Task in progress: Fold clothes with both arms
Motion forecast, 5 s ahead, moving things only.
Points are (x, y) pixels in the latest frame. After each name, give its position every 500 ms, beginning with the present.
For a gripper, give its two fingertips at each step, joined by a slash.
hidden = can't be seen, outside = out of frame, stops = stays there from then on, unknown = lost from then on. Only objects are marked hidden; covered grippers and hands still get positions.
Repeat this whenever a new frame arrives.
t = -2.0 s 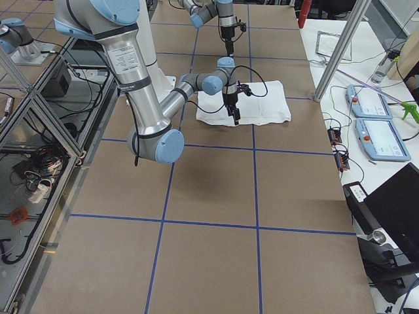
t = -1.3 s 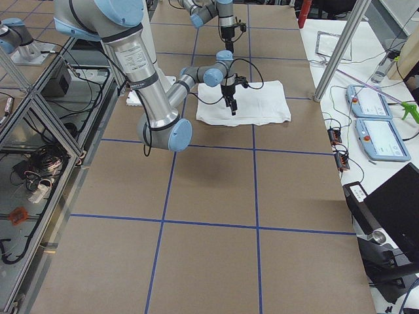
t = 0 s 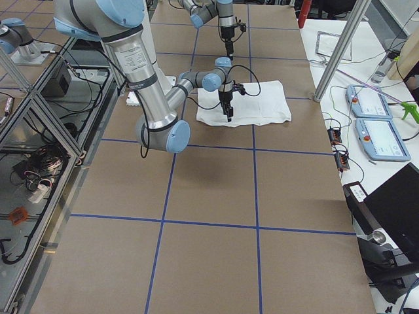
robot's left gripper: (229, 57)/(231, 61) (229, 58)/(231, 61) (228, 58)/(230, 62) (228, 58)/(230, 62) (228, 59)/(229, 62) (223, 60)/(226, 64) (206, 71)/(210, 75) (199, 79)/(203, 85) (200, 84)/(203, 89) stops
robot's right gripper: (225, 116)/(229, 122) (227, 116)/(230, 121) (228, 118)/(231, 123) (229, 121)/(233, 126) (231, 126)/(235, 132) (229, 110)/(234, 120) (225, 98)/(229, 109) (223, 95)/(226, 106) stops

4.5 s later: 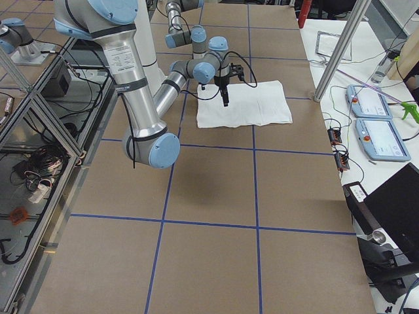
robot's right gripper: (223, 94)/(226, 106) (223, 95)/(226, 106) (223, 95)/(226, 107) (223, 94)/(225, 106) (217, 92)/(215, 104) (207, 92)/(201, 103) (206, 101)/(198, 110) (205, 108)/(196, 116) (204, 109)/(195, 117) stops

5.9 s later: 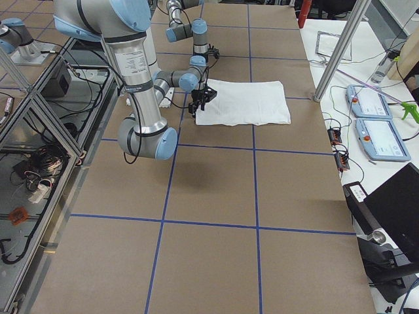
white shirt: (242, 103) (242, 103) (241, 103) (237, 102) (228, 99) (222, 97) (223, 96) (225, 95) (230, 94) (236, 93) (237, 93)
robot's left gripper: (203, 83)/(203, 83) (203, 83)/(203, 83) (203, 83)/(203, 83) (203, 83)/(203, 83) (198, 78)/(198, 78) (182, 66)/(182, 67) (187, 62)/(187, 62) (214, 55)/(214, 56) (235, 62)/(235, 63) (248, 66)/(248, 66) (252, 69)/(252, 69)
robot's right gripper: (202, 111)/(194, 118) (201, 111)/(197, 115) (201, 112)/(200, 113) (202, 109)/(202, 109) (195, 102)/(195, 102) (179, 96)/(178, 96) (190, 89)/(190, 89) (214, 84)/(214, 85) (234, 87)/(234, 87) (246, 90)/(246, 90) (249, 93)/(249, 93)

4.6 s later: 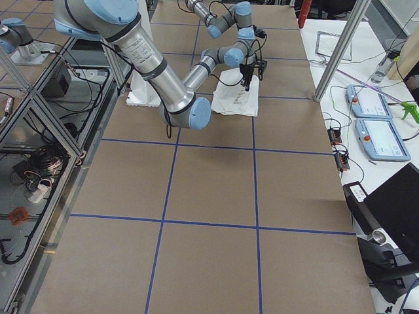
robot's left gripper: (250, 67)/(250, 67) (252, 69)/(253, 69) (254, 68)/(255, 68) (259, 57)/(266, 60) (257, 53)/(264, 56) (254, 48)/(260, 52) stops
robot's right gripper: (247, 91)/(247, 91) (249, 93)/(249, 93) (251, 91)/(250, 93) (254, 85)/(249, 94) (243, 83)/(239, 93) (226, 82)/(227, 91) (219, 88)/(222, 93) (217, 88)/(221, 92) (214, 89)/(217, 93) (216, 91)/(218, 93) (217, 92)/(219, 94)

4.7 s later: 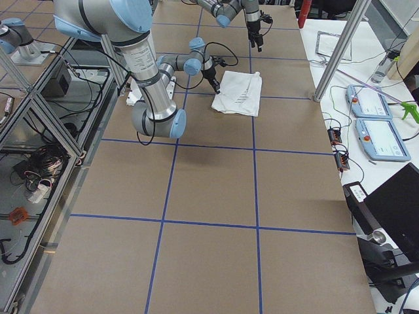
robot's left gripper: (253, 48)/(259, 52) (253, 48)/(259, 52) (253, 48)/(259, 52) (254, 49)/(260, 52) (254, 49)/(260, 52) (254, 49)/(260, 53) (255, 47)/(260, 51) (254, 28)/(256, 33) (252, 0)/(250, 7) outside outside
robot's right gripper: (217, 92)/(219, 94) (218, 93)/(218, 93) (222, 91)/(222, 91) (241, 92)/(241, 92) (258, 106)/(258, 106) (260, 110)/(262, 112) (266, 107)/(272, 116) (282, 127)/(289, 140) (284, 162)/(294, 180) (261, 188)/(272, 208) (246, 198)/(253, 220)

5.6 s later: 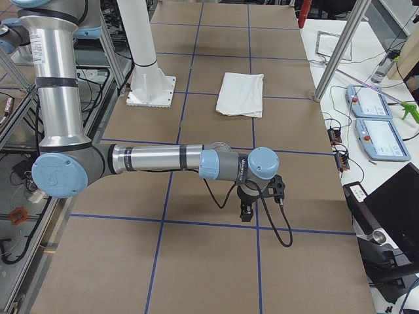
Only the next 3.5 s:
robot's right gripper: (238, 193)/(239, 216) (233, 197)/(233, 220) stops

